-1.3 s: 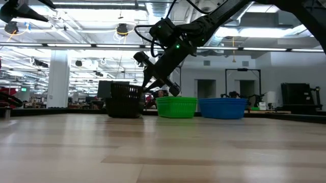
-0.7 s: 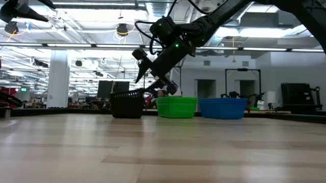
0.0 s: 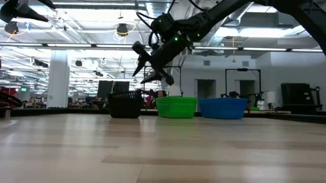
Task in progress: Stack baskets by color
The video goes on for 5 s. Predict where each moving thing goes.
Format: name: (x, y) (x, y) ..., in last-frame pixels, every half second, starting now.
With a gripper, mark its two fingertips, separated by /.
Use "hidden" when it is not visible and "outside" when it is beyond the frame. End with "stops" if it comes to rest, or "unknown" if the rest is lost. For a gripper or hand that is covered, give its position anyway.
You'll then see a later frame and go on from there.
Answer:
robot's left gripper: (49, 21)/(56, 10) (48, 23)/(55, 12) (54, 6)/outside (56, 10)/outside (60, 12)/(64, 1) (55, 23)/(58, 12) (72, 33)/(74, 21) (86, 47)/(87, 35) (88, 54)/(89, 42) stops
robot's right gripper: (133, 75)/(141, 83) (138, 74)/(146, 78) outside outside outside/(260, 1) (262, 8)/(258, 18) (253, 34)/(250, 44) (253, 37)/(249, 45) (252, 47)/(249, 55) stops

